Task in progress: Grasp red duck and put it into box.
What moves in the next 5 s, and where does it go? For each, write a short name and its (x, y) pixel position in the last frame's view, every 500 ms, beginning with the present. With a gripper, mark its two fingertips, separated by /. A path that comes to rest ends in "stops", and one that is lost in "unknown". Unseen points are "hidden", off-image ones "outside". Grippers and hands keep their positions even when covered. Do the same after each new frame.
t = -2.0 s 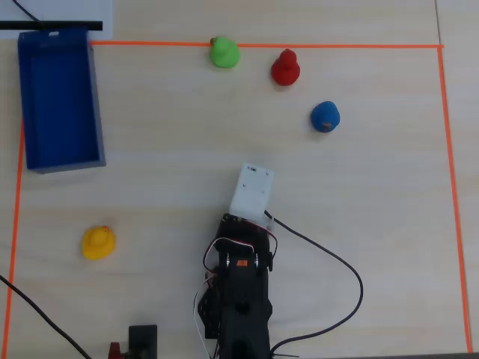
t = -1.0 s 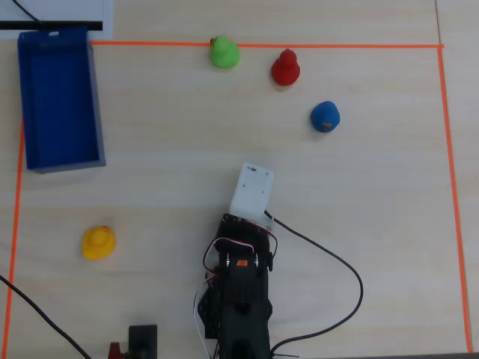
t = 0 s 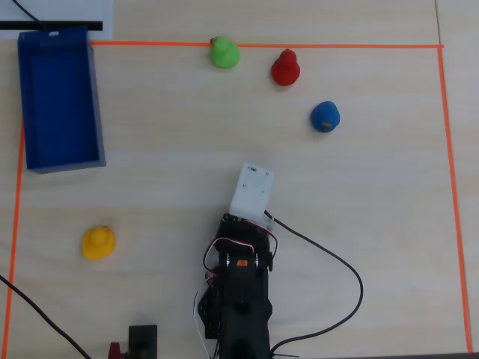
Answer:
gripper: (240, 222)/(236, 220) (240, 222)/(238, 221) (254, 215)/(252, 214) (300, 145)/(273, 131) (348, 90)/(317, 74) (334, 66)/(303, 56) (335, 59)/(302, 52) (329, 32)/(292, 26) (316, 25)/(282, 20) (310, 41)/(277, 34) (306, 47)/(275, 40)

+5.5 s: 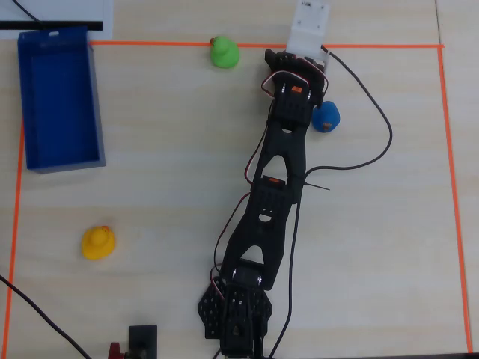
red duck: (285, 68) (289, 69) (299, 70) (253, 47) (153, 101) (103, 120) (69, 124) (60, 131) (64, 134) stops
gripper: (302, 57)/(272, 50) (302, 72)/(274, 64) (302, 73)/(296, 71) (269, 33)/(262, 30) (156, 110)/(149, 107) (68, 142)/(59, 142) (54, 129)/(46, 130) (75, 116)/(43, 117) (158, 110)/(158, 110) (214, 180)/(214, 180) (230, 217)/(230, 217)

